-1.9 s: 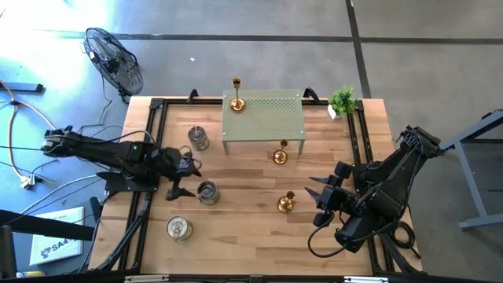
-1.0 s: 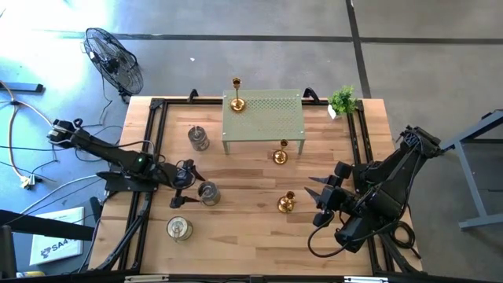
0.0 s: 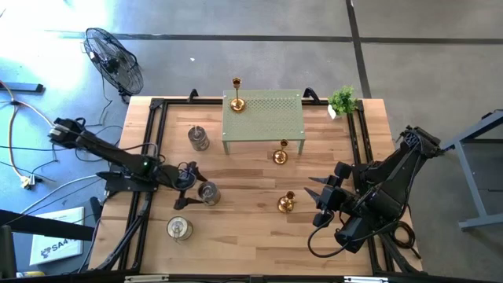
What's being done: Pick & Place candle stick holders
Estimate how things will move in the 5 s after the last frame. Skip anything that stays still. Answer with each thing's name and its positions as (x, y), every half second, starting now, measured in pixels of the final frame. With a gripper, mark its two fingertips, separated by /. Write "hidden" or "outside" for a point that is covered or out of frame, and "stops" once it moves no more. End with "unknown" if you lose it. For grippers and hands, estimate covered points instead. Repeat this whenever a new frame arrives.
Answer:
robot's left gripper: (208, 183)/(203, 202) (215, 185)/(210, 204) (215, 185)/(210, 204) (216, 184)/(211, 201) (217, 184)/(211, 200) (220, 186)/(214, 202) stops
robot's right gripper: (305, 187)/(309, 178) (305, 187)/(309, 178) (305, 186)/(309, 177) (302, 182)/(306, 174) (301, 184)/(305, 175) (301, 186)/(305, 177) (299, 185)/(303, 176) (299, 186)/(303, 176) (297, 198)/(302, 181) (288, 200)/(293, 179) (282, 188)/(289, 167)

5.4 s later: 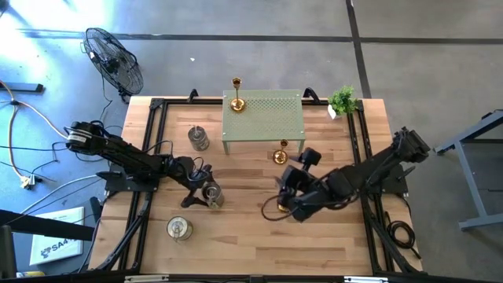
glass candle jar: (213, 195) (211, 197) (212, 200) (214, 198) (218, 187) (229, 178) (237, 179) (239, 180) stops
robot's left gripper: (219, 191)/(210, 207) (217, 193)/(207, 208) (219, 194)/(209, 210) (220, 196)/(210, 211) (225, 179)/(218, 198) (237, 167)/(230, 189) (246, 171)/(239, 193) (247, 171)/(239, 192) (248, 168)/(241, 190) (251, 170)/(244, 192) (252, 170)/(244, 192)
robot's right gripper: (275, 175)/(286, 156) (262, 176)/(272, 156) (261, 174)/(270, 154) (261, 176)/(270, 155) (260, 182)/(267, 161) (259, 180)/(266, 159) (259, 181)/(266, 159) (260, 180)/(270, 156) (257, 192)/(264, 167) (247, 193)/(252, 168) (240, 190)/(245, 166)

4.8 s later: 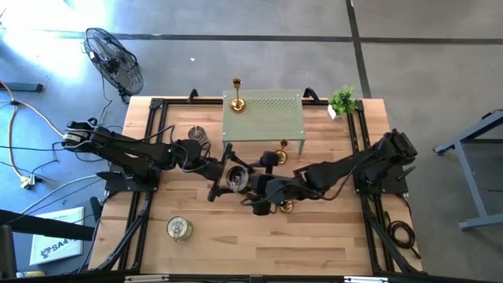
glass candle jar: (242, 180) (241, 181) (240, 181) (241, 181) (247, 177) (279, 169) (330, 146) (349, 113) (336, 94) (298, 72) (282, 59)
robot's left gripper: (252, 170)/(244, 192) (251, 171)/(244, 193) (251, 172)/(243, 194) (252, 171)/(243, 193) (251, 164)/(245, 189) (248, 159)/(242, 186) (244, 162)/(236, 188) (243, 164)/(235, 189) (242, 165)/(234, 190) (242, 164)/(234, 189) (237, 163)/(228, 188)
robot's right gripper: (242, 192)/(247, 167) (239, 194)/(242, 169) (239, 188)/(244, 167) (240, 188)/(244, 167) (247, 180)/(254, 160) (274, 173)/(286, 154) (322, 146)/(339, 128) (329, 119)/(349, 105) (327, 97)/(351, 88) (277, 84)/(295, 68) (271, 71)/(285, 57)

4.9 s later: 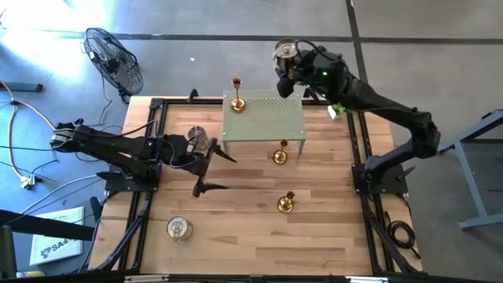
glass candle jar: (286, 58) (268, 64) (286, 75) (295, 83) (292, 91) (289, 96) (289, 98) (288, 99) stops
robot's right gripper: (273, 69)/(289, 56) (259, 77)/(271, 62) (275, 85)/(286, 73) (287, 90)/(298, 81) (283, 99)/(293, 89) (278, 103)/(288, 92) (277, 105)/(287, 92) (279, 100)/(289, 86) (273, 96)/(284, 79) (274, 90)/(285, 70) (300, 148)/(298, 122)

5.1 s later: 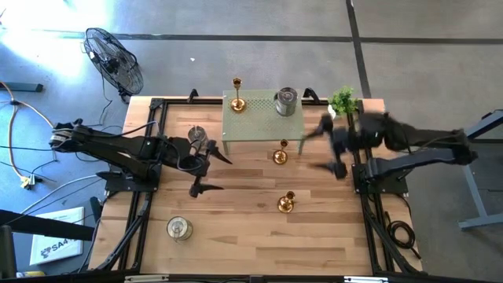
brass candlestick holder: (286, 202) (286, 202) (286, 202) (286, 202) (286, 202) (286, 202) (287, 201) (287, 199) (284, 196) (279, 192) (277, 190)
robot's left gripper: (232, 165)/(224, 188) (241, 175)/(231, 198) (242, 176)/(232, 198) (243, 175)/(234, 198) (244, 169)/(238, 192) (244, 167)/(240, 190) (244, 163)/(241, 186) (243, 158)/(242, 181) (243, 156)/(243, 179) (261, 167)/(259, 191) (264, 162)/(266, 185)
robot's right gripper: (305, 167)/(298, 142) (301, 193)/(300, 172) (299, 201)/(299, 181) (289, 202)/(289, 182) (280, 202)/(281, 182) (277, 201)/(278, 185) (277, 197)/(277, 186) (279, 195)/(279, 188) (273, 194)/(274, 188) (268, 193)/(268, 186) (268, 193)/(268, 186)

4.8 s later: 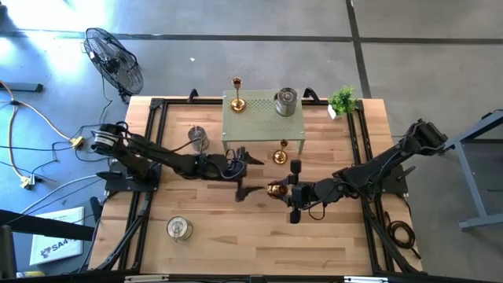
brass candlestick holder: (277, 190) (277, 189) (277, 189) (277, 190) (277, 191) (277, 196) (273, 193) (247, 160) (219, 112) (229, 105) (237, 114)
robot's left gripper: (265, 165)/(265, 188) (266, 173)/(264, 195) (279, 178)/(275, 200) (287, 187)/(284, 203) (285, 194)/(285, 195) (284, 196)/(284, 196) (281, 195)/(281, 195) (262, 162)/(262, 162) (227, 107)/(227, 107) (238, 97)/(238, 97) (244, 112)/(244, 113)
robot's right gripper: (268, 193)/(268, 186) (268, 193)/(268, 186) (267, 192)/(268, 185) (268, 193)/(268, 186) (268, 194)/(268, 186) (270, 198)/(270, 186) (289, 212)/(291, 200) (305, 216)/(307, 204) (304, 216)/(307, 204) stops

